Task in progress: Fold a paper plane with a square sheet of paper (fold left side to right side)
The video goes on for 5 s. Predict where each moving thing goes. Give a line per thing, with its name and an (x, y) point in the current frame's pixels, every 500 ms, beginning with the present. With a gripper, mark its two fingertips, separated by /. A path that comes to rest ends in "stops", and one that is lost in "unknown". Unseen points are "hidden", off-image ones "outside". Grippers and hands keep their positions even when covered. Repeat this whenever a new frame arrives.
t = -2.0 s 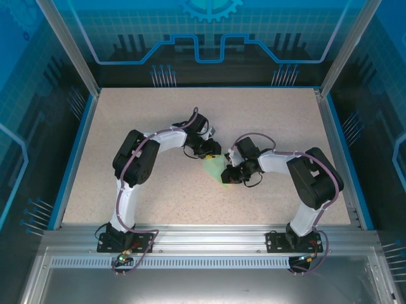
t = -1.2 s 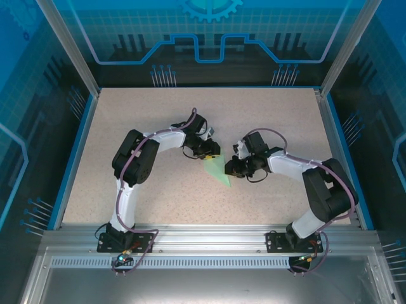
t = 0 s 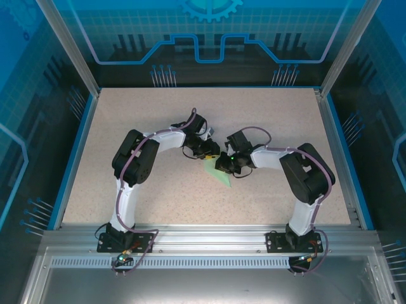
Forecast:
light green paper: (217, 167) (217, 167) (218, 168) (222, 174) (223, 176) (223, 177) (224, 177) (225, 172) (225, 160) (225, 153) (225, 151)
robot's left gripper: (214, 157)/(219, 155) (214, 157)/(218, 156) (213, 157)/(219, 156) (210, 154)/(217, 152) (198, 153)/(209, 149) (212, 167)/(220, 162) (220, 167)/(225, 164) (223, 162)/(224, 161) (222, 148)/(223, 148) (222, 140)/(223, 139) (223, 139)/(225, 139)
robot's right gripper: (216, 168)/(218, 169) (222, 176)/(223, 177) (227, 184)/(229, 184) (235, 193)/(238, 193) (238, 181)/(246, 181) (238, 178)/(246, 178) (238, 178)/(247, 178) (242, 176)/(253, 176) (236, 166)/(249, 166) (232, 165)/(238, 166) (233, 166)/(234, 166)

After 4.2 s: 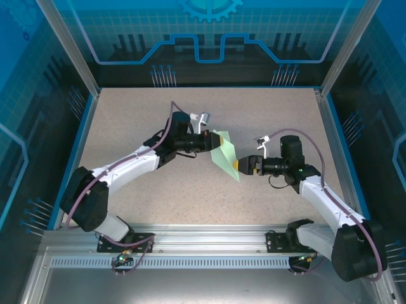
light green paper: (225, 155) (225, 152) (227, 151) (230, 150) (224, 152) (221, 158) (221, 159) (221, 159) (221, 159) (222, 163) (222, 163)
robot's left gripper: (222, 142)/(223, 142) (223, 139)/(224, 139) (221, 140)/(225, 140) (190, 141)/(203, 142) (156, 153)/(174, 151) (147, 156)/(166, 153) (155, 161)/(174, 157) (188, 168)/(203, 163) (210, 160)/(221, 156) (217, 160)/(218, 159) (214, 158)/(215, 158)
robot's right gripper: (234, 164)/(242, 164) (232, 165)/(236, 166) (233, 167)/(234, 167) (237, 166)/(239, 166) (240, 163)/(242, 161) (224, 171)/(226, 166) (216, 190)/(227, 173) (231, 174)/(249, 168) (237, 172)/(250, 172) (241, 163)/(252, 165) (236, 160)/(243, 164)

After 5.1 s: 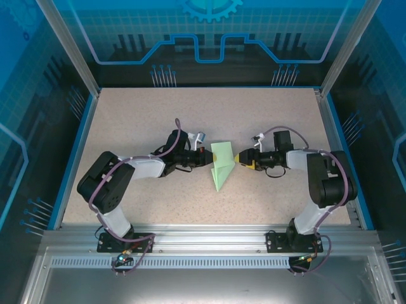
light green paper: (222, 163) (224, 165) (224, 169) (226, 170) (227, 171) (228, 172) (227, 172) stops
robot's left gripper: (215, 159)/(215, 159) (217, 162)/(217, 162) (210, 161)/(217, 160) (206, 162)/(218, 168) (210, 185)/(225, 195) (218, 183)/(233, 194) (217, 184)/(228, 192) (218, 186)/(226, 191) (219, 186)/(226, 191) (217, 186)/(225, 192) (215, 187)/(223, 192)
robot's right gripper: (235, 160)/(241, 163) (231, 160)/(234, 162) (234, 164)/(234, 164) (235, 165)/(235, 165) (234, 165)/(237, 167) (235, 167)/(238, 170) (234, 167)/(236, 170) (234, 168)/(238, 171) (236, 165)/(243, 171) (232, 166)/(239, 171) (229, 165)/(234, 169)

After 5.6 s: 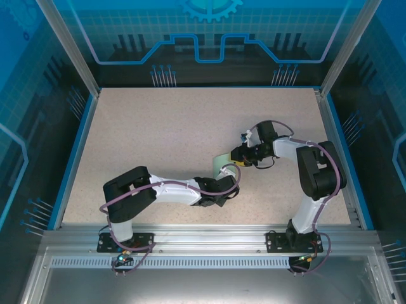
robot's left gripper: (215, 186)/(223, 192) (217, 184)/(229, 194) (218, 183)/(229, 192) (215, 186)/(223, 192) (214, 185)/(224, 194) (216, 184)/(227, 192) (217, 185)/(225, 192) (218, 186)/(224, 191) (218, 188)/(222, 190) (215, 186)/(216, 186) (211, 183)/(211, 184)
robot's right gripper: (229, 160)/(232, 162) (233, 163)/(233, 163) (232, 164)/(232, 164) (233, 165)/(233, 165) (233, 164)/(233, 164) (233, 163)/(233, 163) (232, 163)/(232, 163) (232, 164)/(232, 164) (233, 165)/(233, 165) (233, 157)/(238, 160) (242, 161)/(250, 166)

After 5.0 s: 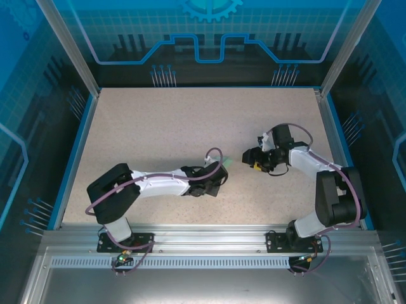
robot's left gripper: (211, 183)/(211, 184) (210, 183)/(211, 183) (215, 180)/(215, 180) (215, 180)/(216, 180) (215, 179)/(216, 179) (215, 179)/(219, 178) (206, 174)/(213, 171) (206, 166)/(212, 162) (211, 163)/(215, 161) (215, 161)/(215, 161) (215, 162)/(216, 162)
robot's right gripper: (242, 161)/(250, 166) (230, 166)/(239, 169) (223, 168)/(231, 172) (220, 165)/(228, 168) stops

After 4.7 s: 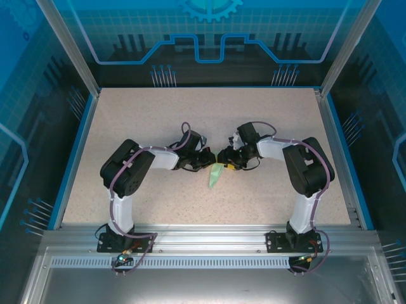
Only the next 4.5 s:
robot's left gripper: (215, 162)/(216, 162) (214, 162)/(216, 161) (210, 160)/(217, 157) (210, 175)/(219, 172) (215, 176)/(220, 174) (216, 178)/(219, 177) (217, 177)/(219, 177) (217, 176)/(220, 175) (218, 176)/(219, 176) (214, 175)/(220, 174)

